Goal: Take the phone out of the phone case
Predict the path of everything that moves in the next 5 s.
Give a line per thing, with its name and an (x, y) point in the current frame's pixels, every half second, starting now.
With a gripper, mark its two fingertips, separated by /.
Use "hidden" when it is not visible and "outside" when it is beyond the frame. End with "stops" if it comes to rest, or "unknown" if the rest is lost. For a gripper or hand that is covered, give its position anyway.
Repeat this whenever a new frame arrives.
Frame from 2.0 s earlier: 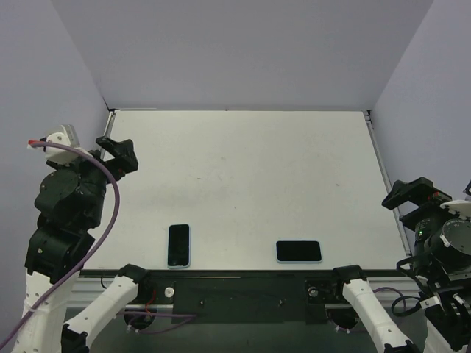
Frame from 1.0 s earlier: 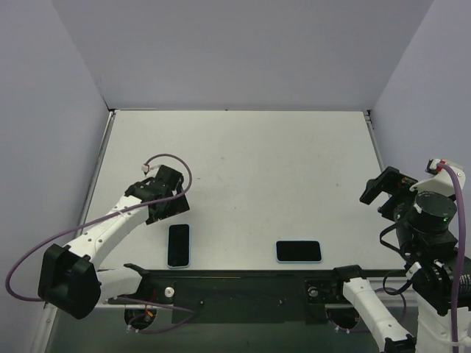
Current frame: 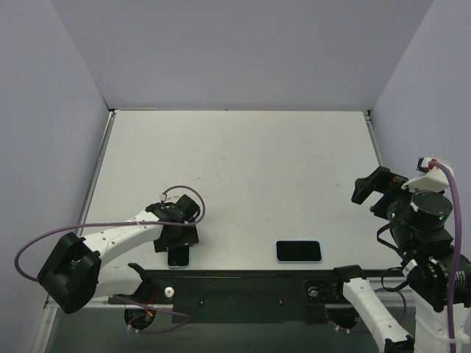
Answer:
black phone in light blue case: (179, 246) (181, 246) (182, 244) (184, 232) (187, 251) (188, 253) (191, 255) (198, 261) (198, 261) (197, 261) (193, 259)
robot's left gripper: (166, 250)/(191, 245) (169, 249)/(193, 245) (170, 248)/(193, 244) (183, 226)/(193, 224) (177, 239)/(200, 234) (174, 241)/(196, 233) (182, 247)/(201, 235) (187, 248)/(209, 240) (222, 268)/(222, 268) (220, 257)/(220, 257) (193, 229)/(193, 229)
robot's right gripper: (358, 180)/(394, 192) (360, 181)/(397, 193) (354, 183)/(389, 193) (340, 182)/(372, 191) (337, 181)/(368, 190) (334, 181)/(364, 189) (332, 181)/(363, 188) (331, 179)/(361, 186) stops

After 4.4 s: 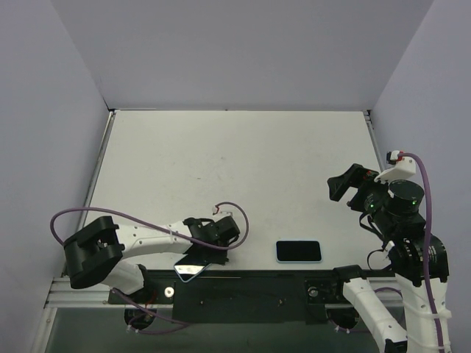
black phone in light blue case: (198, 261) (194, 259) (189, 257) (185, 256) (184, 255) (184, 255) (185, 255) (186, 255) (189, 255) (191, 255) (188, 252)
robot's left gripper: (223, 263)/(223, 263) (201, 235)/(201, 235) (178, 227)/(200, 221) (163, 252)/(187, 244) (168, 259)/(191, 251) (171, 258)/(194, 250) (173, 257)/(195, 248) (173, 257)/(196, 248) (178, 259)/(200, 253) (179, 257)/(201, 251) (174, 253)/(196, 247)

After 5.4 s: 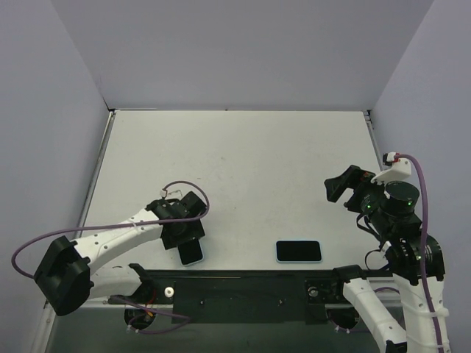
black phone in light blue case: (188, 243) (209, 203) (217, 188) (222, 187) (239, 182) (260, 182) (258, 201) (246, 220) (243, 217) (240, 205) (238, 195)
robot's left gripper: (175, 245)/(197, 237) (200, 210)/(212, 192) (216, 197)/(220, 175) (218, 195)/(219, 173) (218, 203)/(217, 182) (211, 210)/(214, 192) (223, 189)/(233, 194) (244, 218)/(247, 223) (241, 222)/(241, 224) (239, 205)/(239, 205) (238, 195)/(238, 196)
robot's right gripper: (327, 181)/(355, 188) (273, 203)/(295, 199) (231, 205)/(252, 199) (220, 194)/(224, 193) (223, 201)/(227, 199) (256, 193)/(259, 192) (261, 218)/(263, 216) (256, 225)/(257, 223) (250, 223)/(252, 220) (239, 188)/(242, 189) (239, 177)/(238, 177)

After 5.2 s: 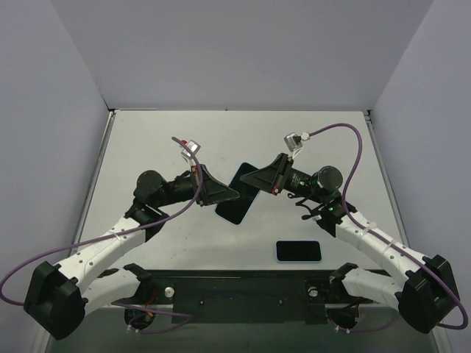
black phone in light blue case: (238, 193) (242, 185) (243, 181) (246, 177) (252, 168) (255, 168) (255, 168) (256, 166) (257, 155) (260, 139) (263, 147)
robot's left gripper: (239, 192)/(239, 193) (241, 184)/(241, 185) (242, 181)/(242, 182) (234, 181)/(235, 183) (225, 187)/(226, 186) (227, 183)/(226, 183) (231, 181)/(229, 181) (232, 180)/(231, 180) (230, 169)/(228, 170) (235, 152)/(234, 153) (231, 174)/(226, 183)
robot's right gripper: (240, 178)/(240, 178) (241, 177)/(241, 177) (241, 173)/(241, 173) (244, 167)/(245, 168) (254, 155)/(254, 156) (255, 157)/(255, 158) (255, 158)/(255, 158) (256, 157)/(255, 158) (258, 145)/(256, 146) (261, 125)/(258, 127) (263, 132)/(261, 133)

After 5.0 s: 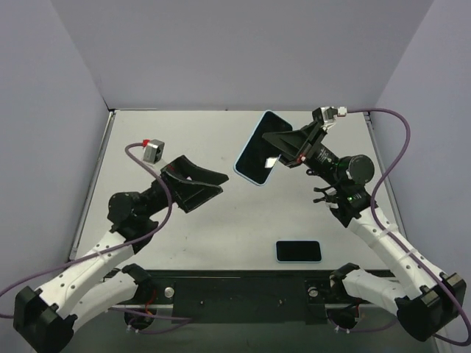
black phone in light blue case: (263, 148) (260, 161) (260, 160) (263, 152) (262, 147) (261, 152) (256, 152) (253, 163) (253, 171) (252, 171) (260, 163)
robot's left gripper: (228, 175)/(222, 186) (233, 174)/(231, 180) (238, 179)/(238, 180) (243, 171)/(243, 171) (247, 174)/(246, 176) (249, 177)/(248, 179) (243, 174)/(245, 178) (247, 182)/(249, 185) (229, 184)/(235, 186) (218, 179)/(224, 179) (199, 174)/(201, 175)
robot's right gripper: (263, 135)/(261, 136) (258, 149)/(257, 149) (256, 151)/(256, 152) (262, 136)/(259, 136) (258, 125)/(252, 128) (258, 125)/(253, 129) (251, 129)/(248, 132) (244, 143)/(244, 144) (258, 150)/(258, 152) (256, 150)/(256, 152) (270, 144)/(270, 146)

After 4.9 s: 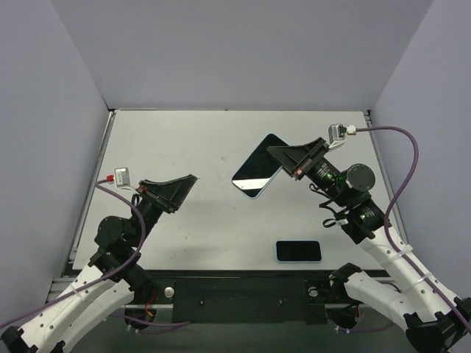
black phone in light blue case: (261, 165) (255, 148) (254, 143) (251, 143) (251, 144) (245, 144) (239, 140) (240, 136) (256, 144) (253, 153) (253, 153)
robot's left gripper: (194, 175)/(196, 175) (235, 174)/(232, 177) (239, 172)/(236, 174) (243, 169)/(241, 169) (244, 170)/(243, 170) (243, 174)/(242, 179) (235, 167)/(235, 171) (234, 165)/(234, 166) (223, 187)/(223, 200) (236, 178)/(231, 183) (242, 183)/(239, 188)
robot's right gripper: (269, 147)/(269, 148) (261, 134)/(262, 135) (264, 127)/(264, 128) (261, 127)/(262, 129) (261, 129)/(261, 130) (254, 126)/(252, 128) (247, 119)/(245, 122) (249, 116)/(247, 119) (264, 124)/(264, 126) (260, 135)/(260, 137) (260, 134)/(260, 135)

